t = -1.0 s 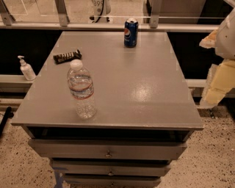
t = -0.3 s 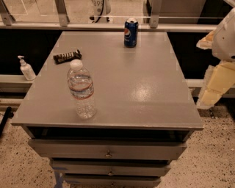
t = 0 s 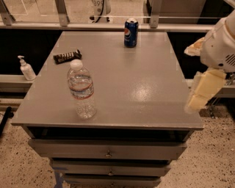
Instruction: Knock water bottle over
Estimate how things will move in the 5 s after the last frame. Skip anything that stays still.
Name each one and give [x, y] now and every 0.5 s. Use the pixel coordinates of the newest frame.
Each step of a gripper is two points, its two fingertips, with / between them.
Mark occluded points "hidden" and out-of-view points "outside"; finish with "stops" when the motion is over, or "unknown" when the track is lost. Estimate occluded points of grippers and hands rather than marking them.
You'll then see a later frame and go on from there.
clear plastic water bottle: [82, 90] [82, 90] [82, 90] [82, 90] [82, 90] [84, 88] [90, 82] [100, 59] [106, 48] [121, 70] [139, 91]
white gripper with yellow fingers: [189, 111]/[185, 52] [153, 117]/[153, 63] [117, 115]/[123, 66] [101, 112]/[107, 72] [85, 109]/[92, 77] [77, 104]/[84, 80] [84, 96]/[90, 77] [97, 76]/[101, 55] [109, 65]/[109, 43] [129, 84]/[123, 63] [149, 102]/[141, 83]

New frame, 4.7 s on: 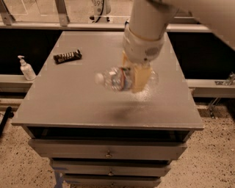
clear plastic water bottle: [127, 79] [145, 97] [154, 103] [155, 97] [155, 88] [154, 81] [151, 81] [152, 79] [152, 76] stops
white gripper with yellow fingers: [136, 91]/[130, 72] [155, 108]/[146, 89] [163, 114]/[154, 95] [163, 108]/[155, 90] [162, 100]/[155, 81] [159, 94]/[155, 74] [156, 94]/[153, 74] [159, 99]/[150, 67] [162, 104]/[148, 61] [164, 97]/[152, 53] [184, 87]/[177, 40]

